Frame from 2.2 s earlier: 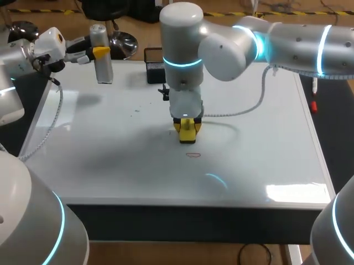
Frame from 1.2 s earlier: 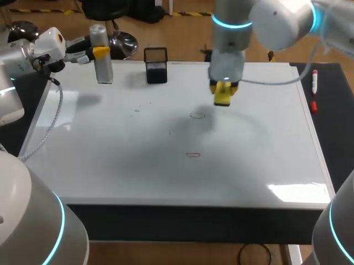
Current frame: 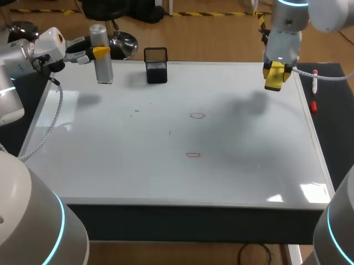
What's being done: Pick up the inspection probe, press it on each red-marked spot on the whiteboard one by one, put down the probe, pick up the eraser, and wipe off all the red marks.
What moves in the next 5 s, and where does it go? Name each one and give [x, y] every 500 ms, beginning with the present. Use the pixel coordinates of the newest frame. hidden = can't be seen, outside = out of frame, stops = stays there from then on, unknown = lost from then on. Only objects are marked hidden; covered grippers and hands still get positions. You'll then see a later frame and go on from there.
silver cylindrical inspection probe: [102, 54] [102, 54] [102, 54] [117, 61] [152, 75] [182, 84] [197, 88] [201, 90] [203, 91] [201, 90] [199, 90]
robot's left gripper: [104, 42] [104, 42] [104, 42] [119, 49] [156, 62] [189, 72] [204, 77] [209, 78] [210, 80] [206, 80] [205, 82]

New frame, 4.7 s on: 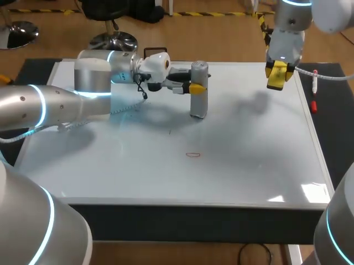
silver cylindrical inspection probe: [199, 89] [199, 90] [196, 82] [173, 71] [142, 60] [118, 54] [110, 53] [108, 53] stops
yellow whiteboard eraser: [277, 75] [277, 75] [277, 75] [277, 75] [277, 75] [277, 75] [276, 76] [274, 77] [262, 81] [236, 90] [212, 98]
robot's left gripper: [204, 81] [205, 82] [203, 74] [179, 61] [143, 49] [119, 43] [109, 42] stops
robot's right gripper: [278, 77] [278, 77] [278, 77] [278, 77] [278, 77] [278, 77] [278, 77] [278, 77] [265, 79] [239, 88] [210, 97]

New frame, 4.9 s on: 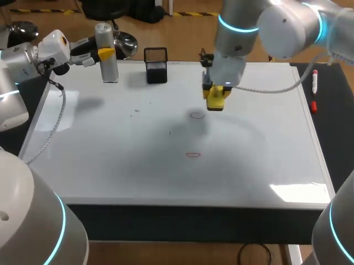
yellow whiteboard eraser: [216, 97] [197, 103] [191, 109] [191, 112] [195, 113] [199, 115] [212, 115] [227, 112] [241, 95] [249, 78] [252, 66]
robot's right gripper: [215, 96] [196, 103] [190, 109] [191, 111] [194, 113] [198, 116] [216, 115] [226, 114] [245, 94] [259, 75] [251, 65]

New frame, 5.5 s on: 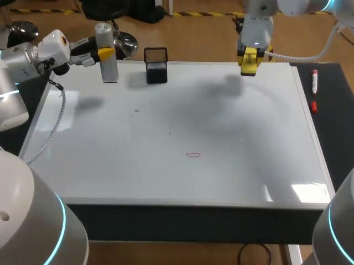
silver cylindrical inspection probe: [107, 53] [107, 53] [121, 66] [144, 87] [170, 107] [188, 123] [197, 130] [196, 131] [194, 130] [193, 128] [184, 117]
robot's left gripper: [109, 42] [109, 42] [118, 50] [150, 80] [180, 104] [195, 115] [203, 121] [202, 123] [199, 123] [199, 122] [193, 109]

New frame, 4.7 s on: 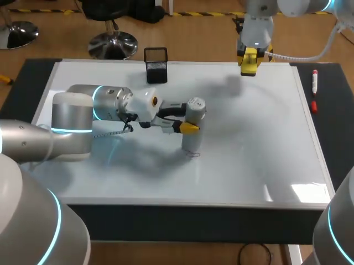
silver cylindrical inspection probe: [193, 126] [179, 110] [154, 92] [132, 76] [119, 72] [117, 72] [114, 72] stops
yellow whiteboard eraser: [249, 62] [249, 62] [249, 62] [249, 62] [249, 62] [249, 62] [248, 62] [236, 75] [216, 95] [200, 116] [193, 134]
robot's left gripper: [199, 118] [183, 102] [153, 80] [133, 65] [121, 62] [114, 62] stops
robot's right gripper: [249, 63] [249, 63] [249, 63] [249, 63] [249, 63] [250, 63] [249, 63] [238, 70] [217, 89] [198, 117] [193, 133]

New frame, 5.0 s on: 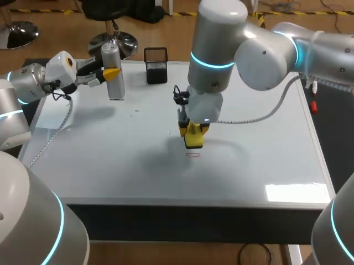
yellow whiteboard eraser: [193, 134] [190, 134] [188, 136] [186, 146] [185, 151] [187, 153] [197, 156] [206, 159] [203, 160] [186, 160] [184, 161]
robot's right gripper: [193, 133] [189, 133] [188, 134] [185, 146] [184, 152] [186, 153] [197, 156] [206, 159] [208, 160] [185, 159] [184, 161]

